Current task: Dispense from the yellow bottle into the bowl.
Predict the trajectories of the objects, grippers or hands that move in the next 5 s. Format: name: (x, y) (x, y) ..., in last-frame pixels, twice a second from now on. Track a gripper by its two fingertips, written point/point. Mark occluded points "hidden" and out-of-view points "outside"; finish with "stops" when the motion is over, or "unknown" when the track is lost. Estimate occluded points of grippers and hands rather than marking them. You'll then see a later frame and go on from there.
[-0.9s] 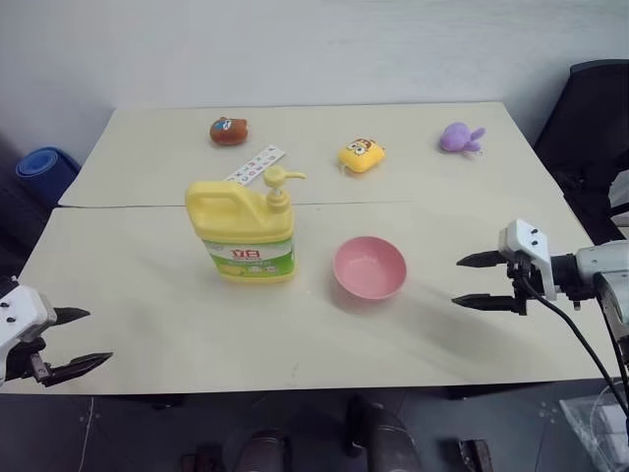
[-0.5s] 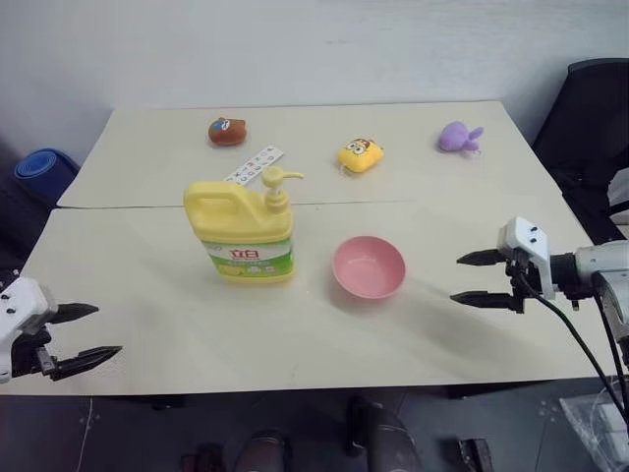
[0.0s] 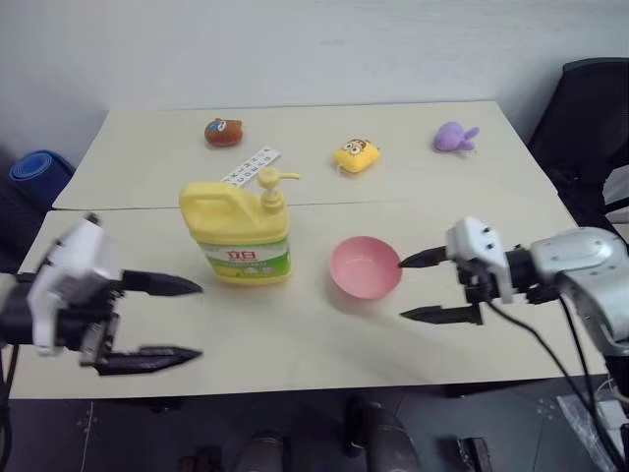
pink bowl: (367, 267) (367, 267) (367, 267) (371, 263) (352, 210) (327, 172) (307, 175) (303, 173) (307, 172) (315, 174) (319, 177)
left gripper: (203, 289)/(203, 353) (232, 281)/(233, 343) (255, 273)/(258, 334) (258, 268)/(261, 327) (233, 154)/(244, 208) (251, 156)/(252, 160) (254, 154)/(255, 158) (262, 170)/(262, 174) (264, 169)/(264, 173) (270, 171)/(271, 175) (272, 178)/(273, 182)
right gripper: (398, 265)/(399, 315) (373, 276)/(372, 309) (353, 286)/(350, 304) (360, 284)/(354, 292) (350, 238)/(343, 248) (334, 199)/(329, 212) (322, 198)/(317, 215) (321, 196)/(317, 213) (326, 197)/(323, 214) (332, 200)/(329, 216) (335, 202)/(333, 217)

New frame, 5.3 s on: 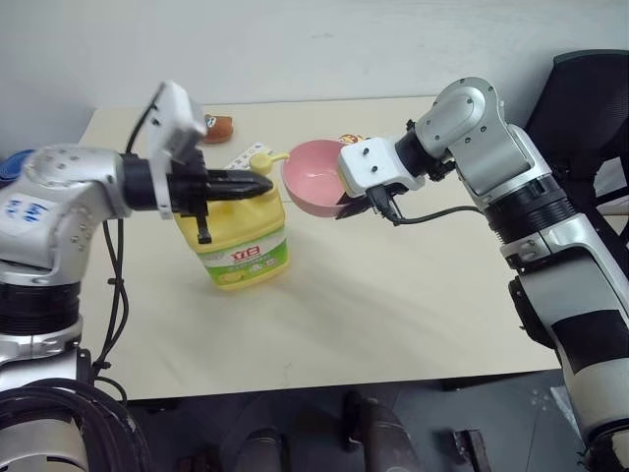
pink bowl: (320, 178) (315, 167) (311, 161) (308, 159) (305, 159) (304, 158) (303, 160) (302, 162) (308, 162) (331, 179) (362, 234)
left gripper: (272, 183)/(273, 187) (257, 130)/(257, 134) (271, 138)/(271, 142) (271, 144)/(272, 148) (270, 150)/(271, 154) (272, 155)/(272, 159) (272, 157)/(272, 161) (272, 161)/(272, 165) (260, 143)/(264, 156) (179, 119)/(197, 171) (92, 273)/(112, 335)
right gripper: (337, 204)/(335, 218) (332, 191)/(330, 206) (328, 185)/(326, 201) (324, 183)/(323, 200) (322, 183)/(320, 200) (320, 183)/(318, 200) (320, 184)/(318, 201) (320, 186)/(318, 203) (323, 187)/(321, 203) (343, 205)/(340, 219) (366, 257)/(365, 269)

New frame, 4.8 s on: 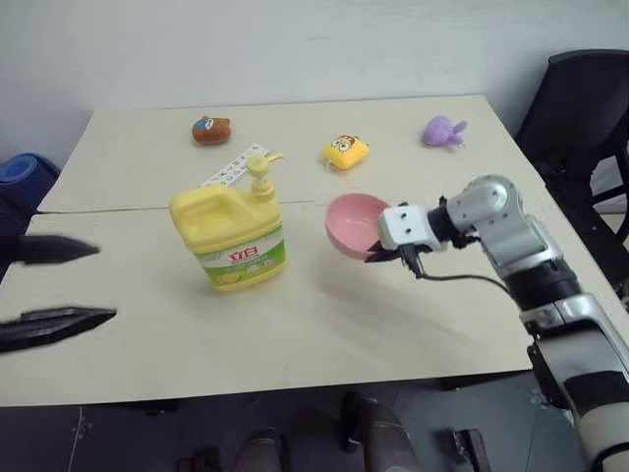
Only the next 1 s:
pink bowl: (361, 227) (365, 244) (363, 245)
left gripper: (100, 250)/(117, 312) (80, 308)/(105, 371) (39, 304)/(63, 360)
right gripper: (368, 250)/(364, 262) (365, 267)/(367, 280) (447, 190)/(446, 235)

